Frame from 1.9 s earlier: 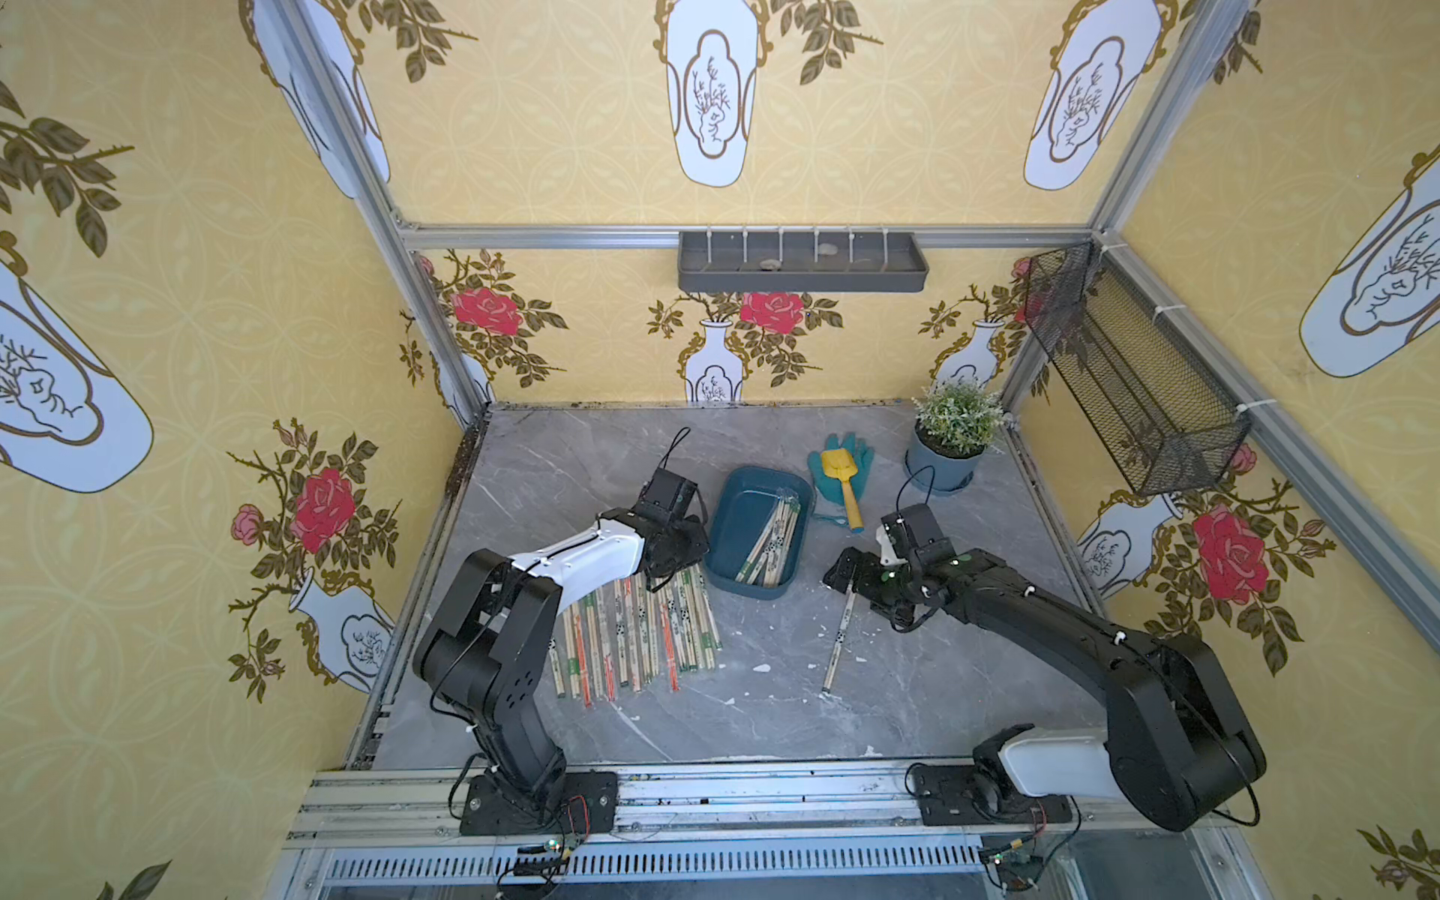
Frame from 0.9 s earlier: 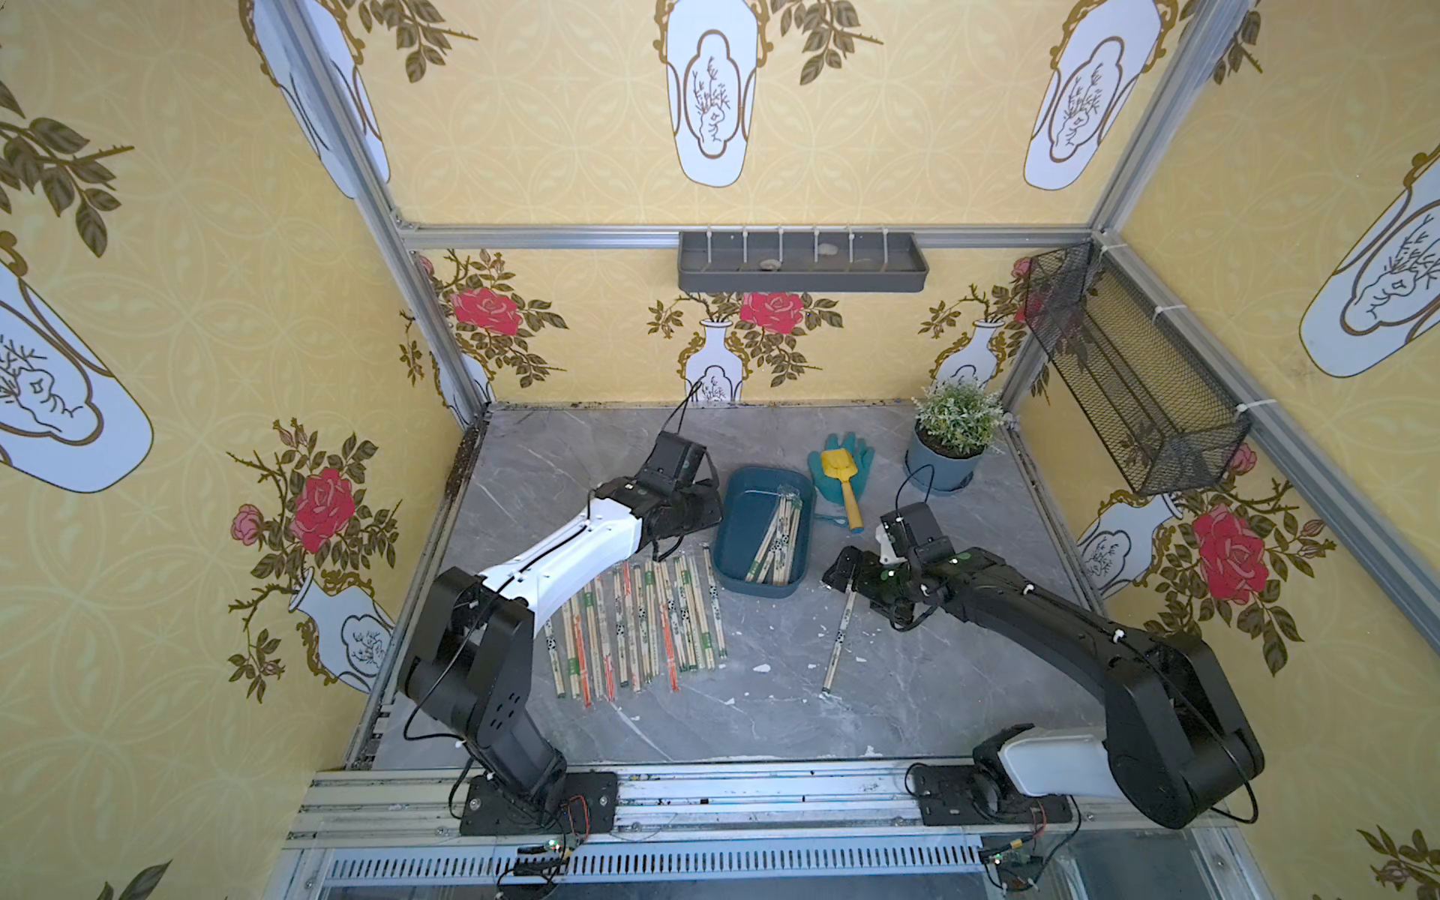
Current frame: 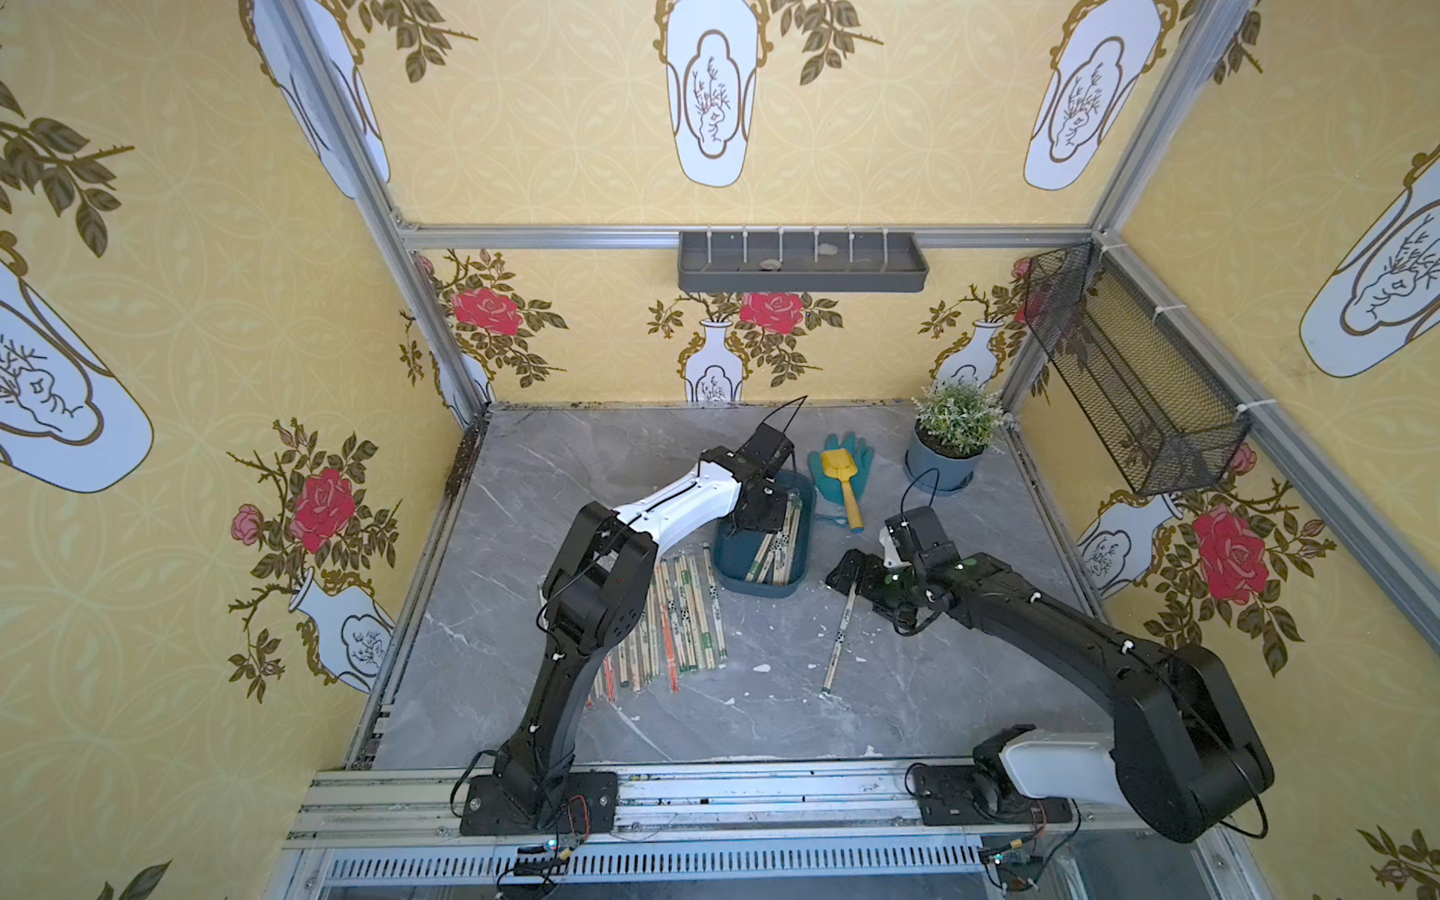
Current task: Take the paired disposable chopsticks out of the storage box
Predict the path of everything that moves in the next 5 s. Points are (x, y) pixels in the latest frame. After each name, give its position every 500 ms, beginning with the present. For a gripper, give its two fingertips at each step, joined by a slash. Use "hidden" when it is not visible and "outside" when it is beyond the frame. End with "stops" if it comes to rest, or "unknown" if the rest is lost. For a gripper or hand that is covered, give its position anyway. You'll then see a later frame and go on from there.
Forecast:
wrapped chopstick pair: (765, 540) (765, 540) (760, 542) (750, 536) (728, 539) (703, 570) (702, 581) stops
robot's left gripper: (756, 520)/(775, 523) (756, 532)/(773, 534) (761, 533)/(767, 534) (754, 514)/(757, 514) (726, 513)/(729, 513) (699, 562)/(702, 562) (706, 580)/(708, 579) (696, 580)/(715, 573) (711, 527)/(735, 522) (759, 501)/(783, 501) (769, 505)/(791, 507)

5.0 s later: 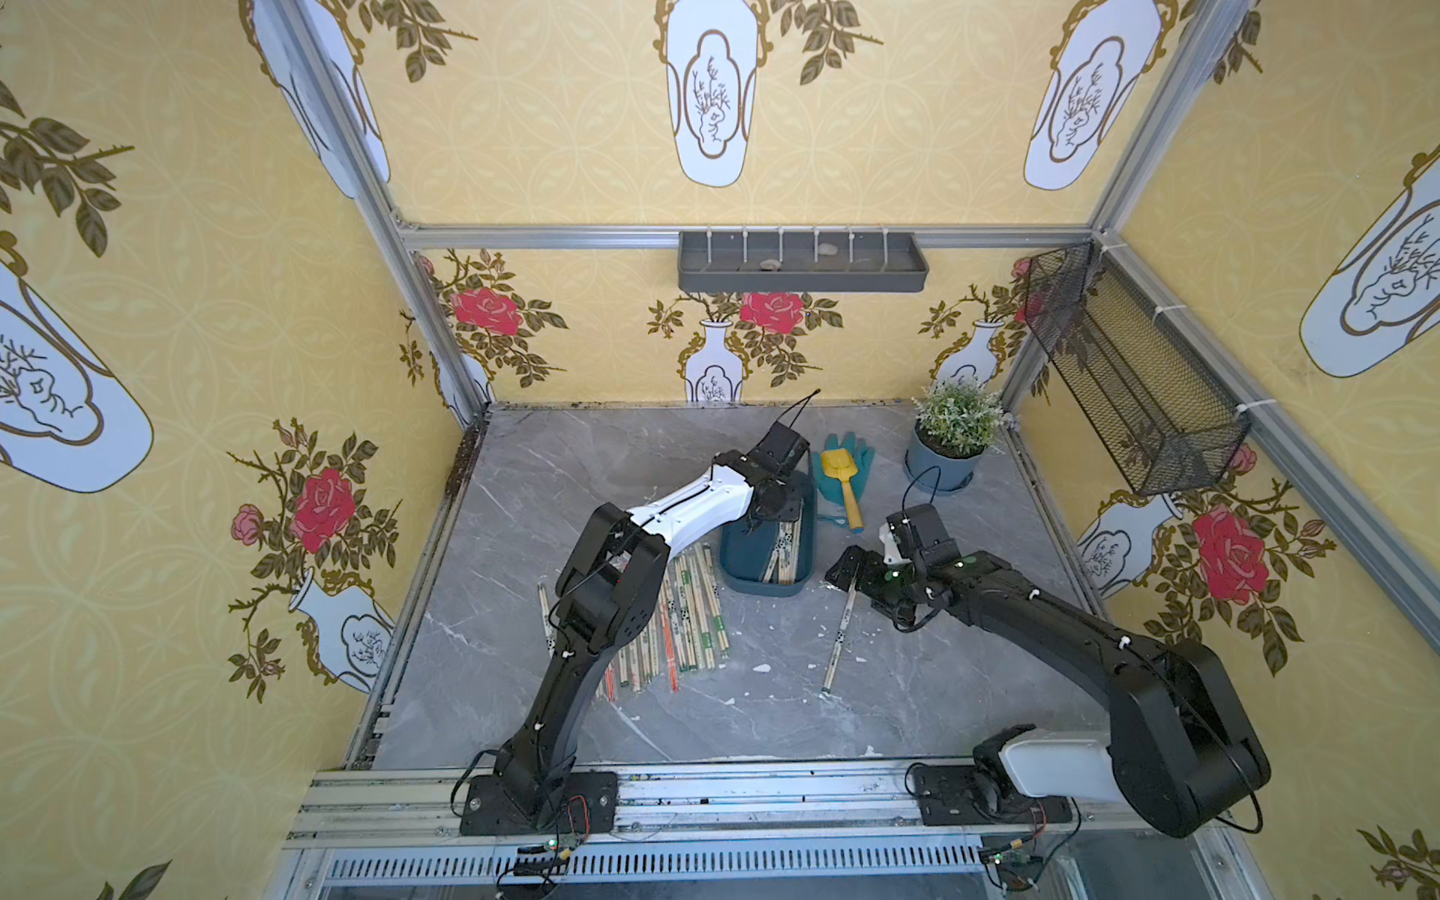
wrapped chopstick pair: (781, 540) (781, 540) (773, 540) (772, 540) (771, 540) (758, 540) (753, 514) (711, 539) (705, 582) (735, 595) (741, 600)
robot's left gripper: (769, 505)/(791, 507) (765, 516)/(785, 518) (758, 517)/(772, 519) (753, 506)/(772, 508) (760, 516)/(779, 516) (759, 520)/(763, 520) (764, 480)/(767, 480) (704, 481)/(707, 480) (698, 547)/(701, 546) (736, 557)/(738, 557) (725, 557)/(730, 556)

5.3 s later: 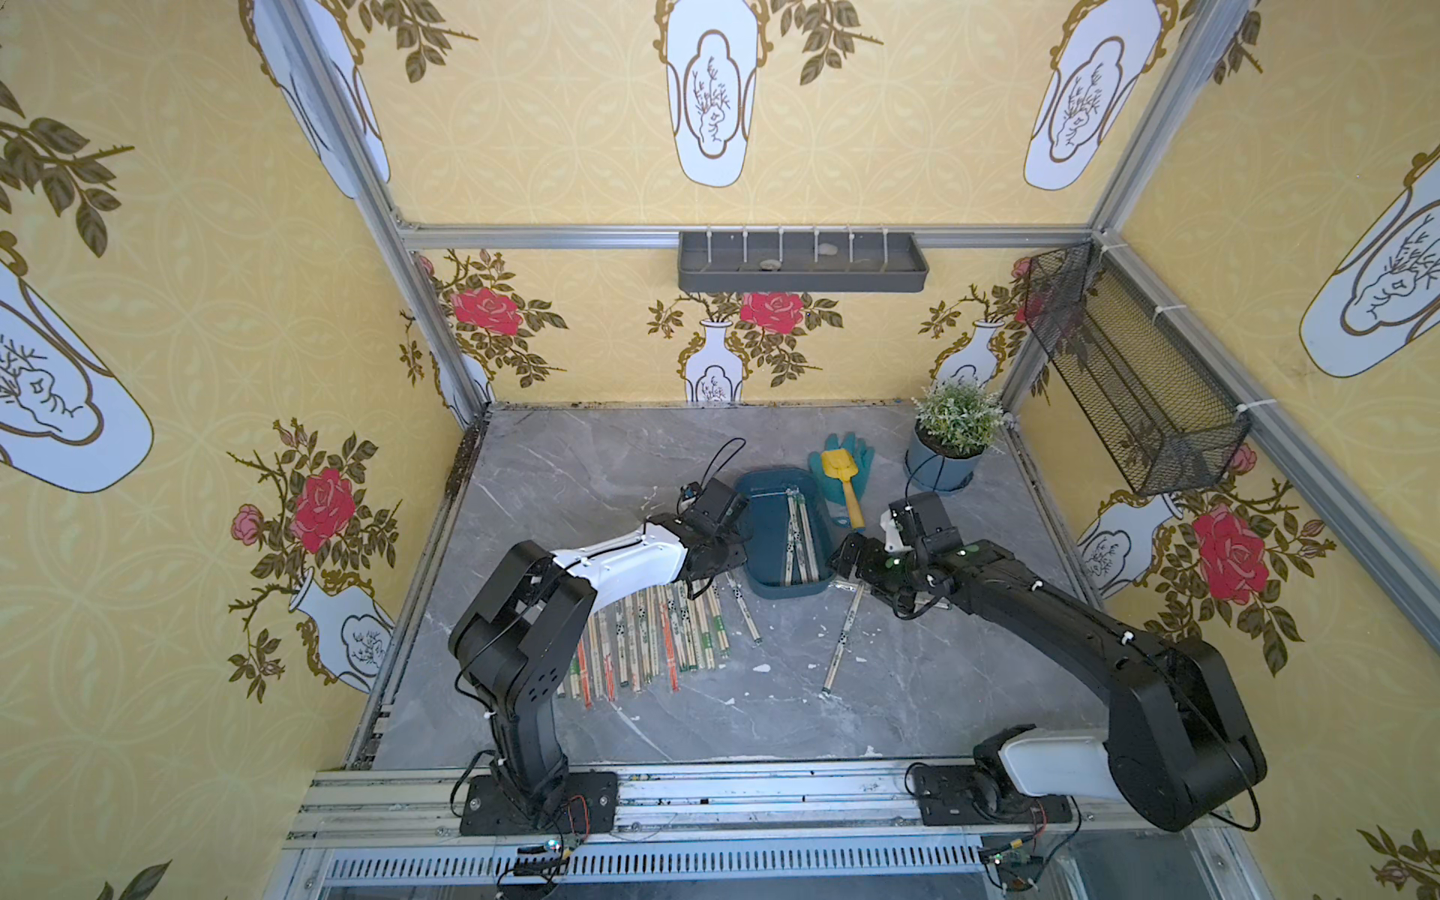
robot's left gripper: (717, 558)/(734, 552) (751, 503)/(774, 498) (789, 501)/(811, 498) (787, 507)/(806, 506) (787, 515)/(801, 514) (792, 512)/(795, 512) (785, 494)/(792, 494) (775, 508)/(791, 508) (774, 516)/(789, 516) (760, 515)/(771, 516) (760, 515)/(779, 515)

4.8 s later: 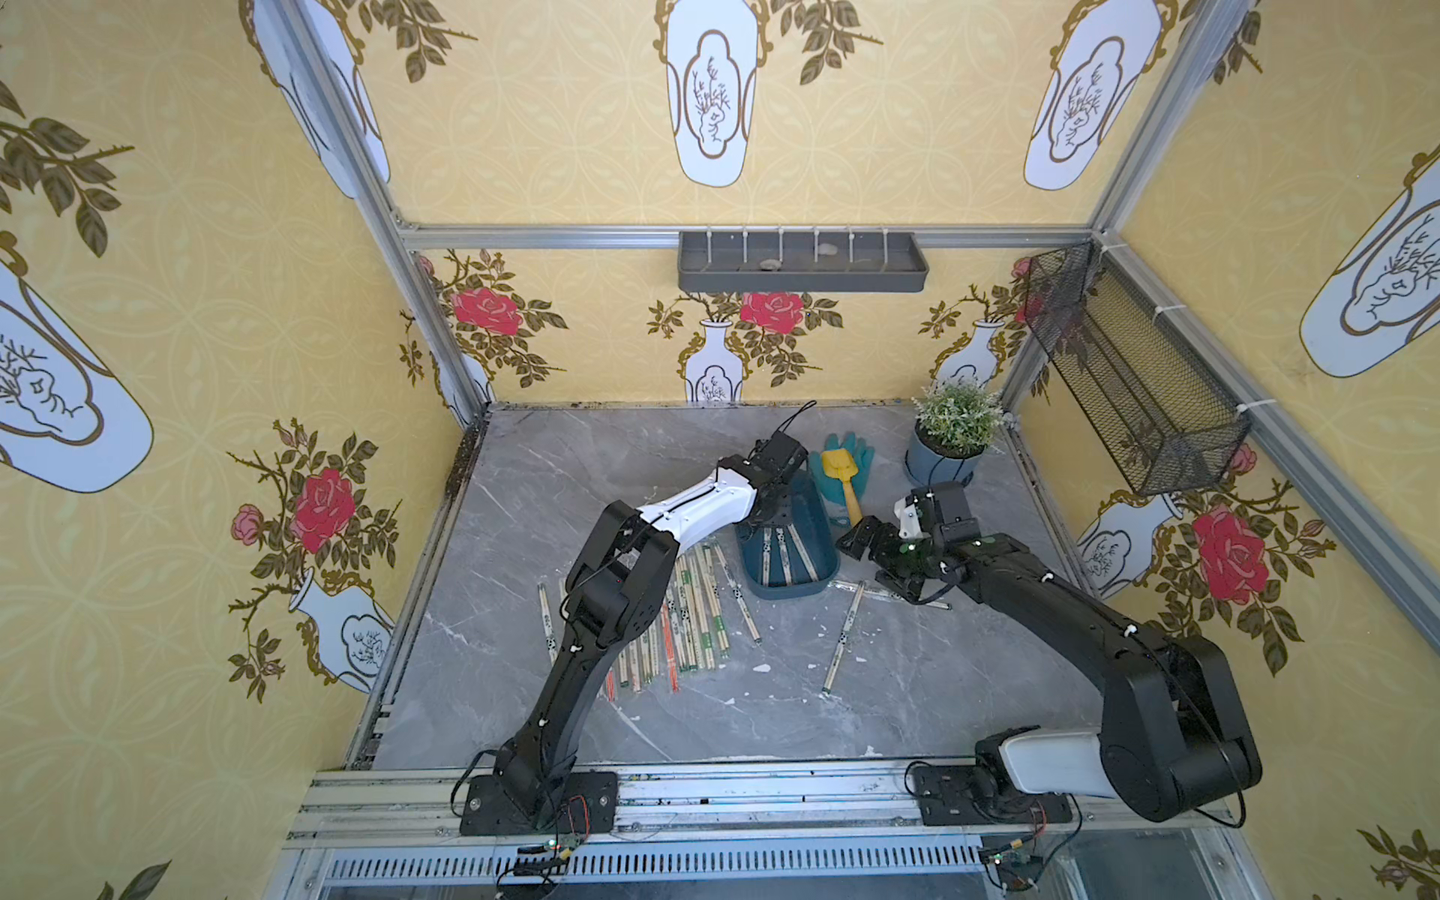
wrapped chopstick pair: (767, 544) (767, 544) (766, 540) (765, 533) (749, 538) (726, 589) (729, 607) stops
robot's left gripper: (758, 514)/(775, 514) (757, 523)/(775, 523) (763, 523)/(768, 523) (771, 500)/(773, 500) (750, 494)/(752, 494) (712, 556)/(714, 555) (713, 555)/(732, 548) (762, 499)/(785, 496) (777, 516)/(800, 517) (770, 528)/(791, 530) (772, 528)/(775, 528)

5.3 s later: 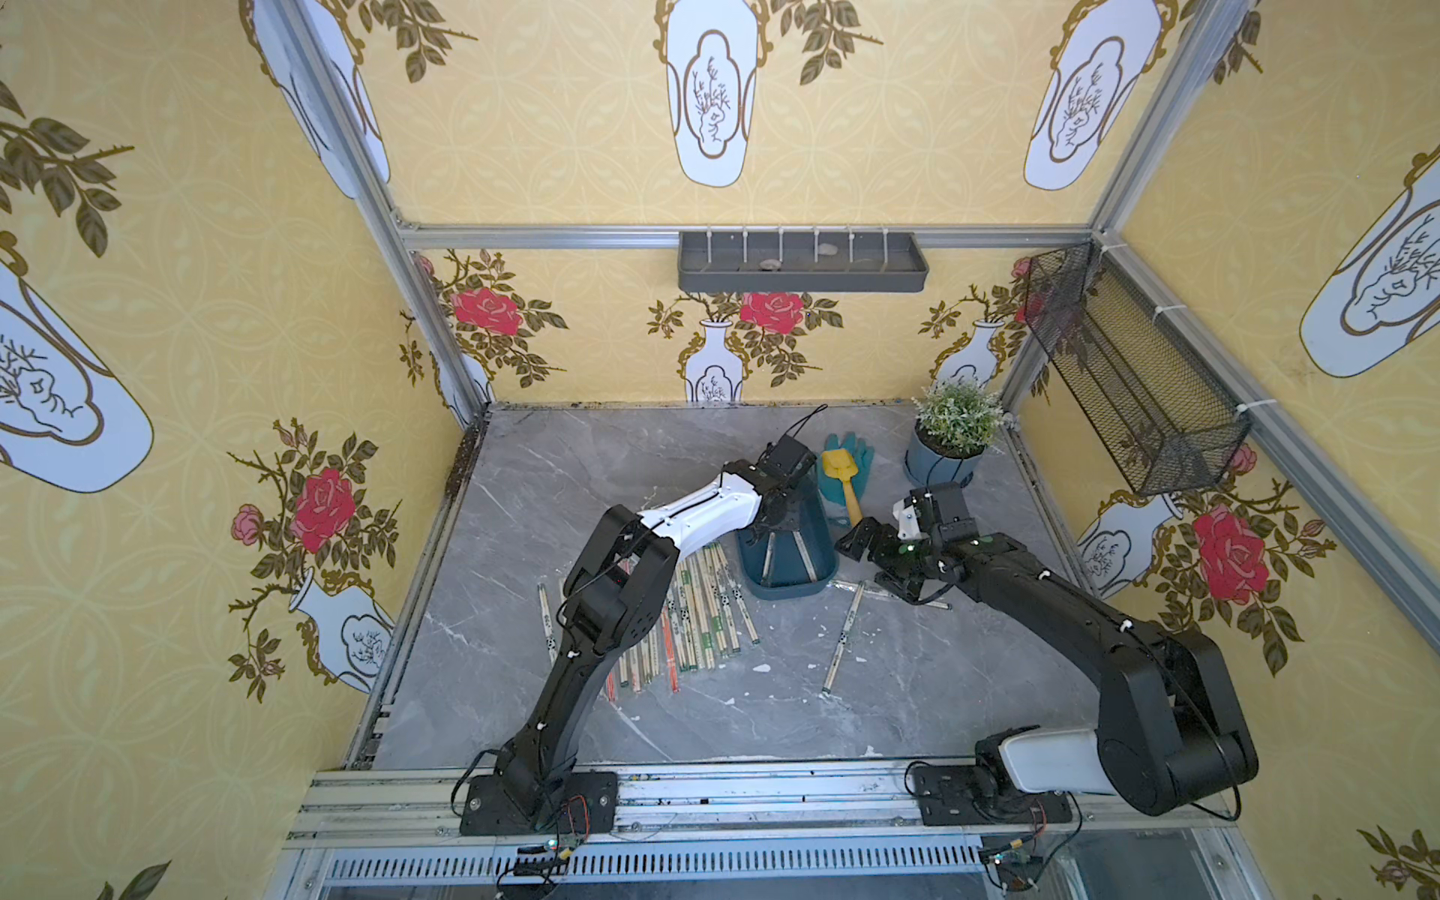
wrapped chopstick pair: (772, 540) (763, 520) (718, 567) (741, 588) (755, 596) stops
robot's left gripper: (775, 516)/(777, 517) (763, 487)/(766, 487) (715, 537)/(717, 537) (731, 559)/(734, 558) (723, 548)/(745, 538) (766, 495)/(792, 490) (787, 507)/(815, 506) (785, 520)/(812, 520) (776, 528)/(799, 529) (778, 530)/(783, 531) (793, 506)/(794, 506)

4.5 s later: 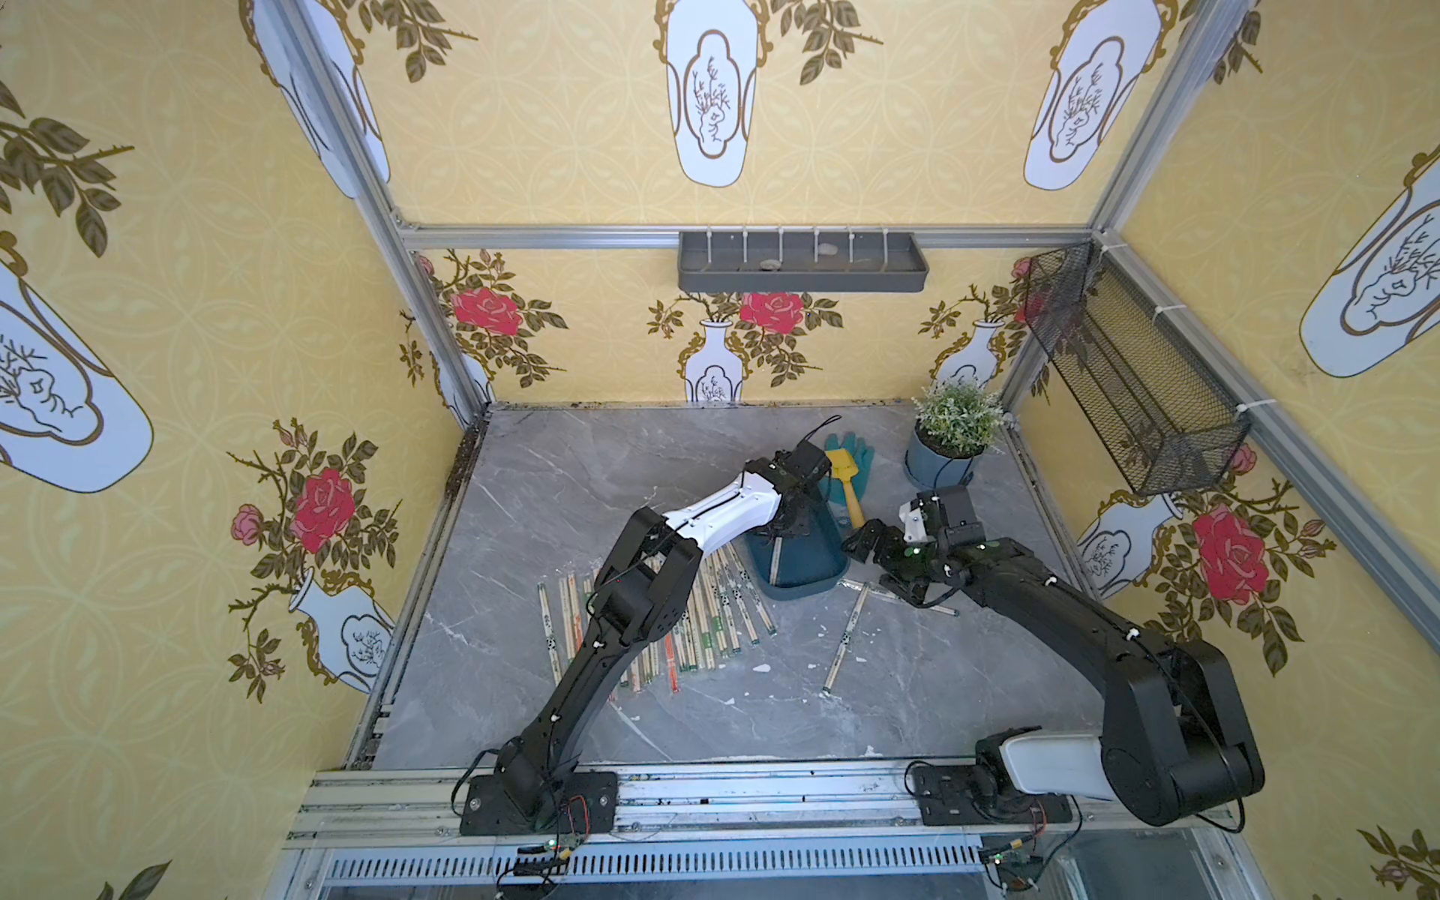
wrapped chopstick pair: (778, 542) (784, 541) (781, 531) (772, 518) (736, 552) (729, 571) stops
robot's left gripper: (780, 529)/(783, 529) (793, 504)/(795, 504) (782, 499)/(783, 499) (772, 468)/(774, 468) (722, 518)/(723, 517) (730, 549)/(731, 548) (726, 568)/(741, 556) (710, 524)/(758, 498) (581, 473)/(648, 473) (512, 524)/(575, 521) (515, 545)/(575, 541)
robot's right gripper: (842, 547)/(879, 579) (842, 547)/(879, 579) (842, 547)/(879, 579) (842, 545)/(879, 578) (842, 542)/(879, 575) (845, 541)/(882, 574) (846, 541)/(883, 574) (858, 507)/(898, 541) (940, 472)/(985, 506) (983, 524)/(1035, 555) (967, 558)/(1022, 581)

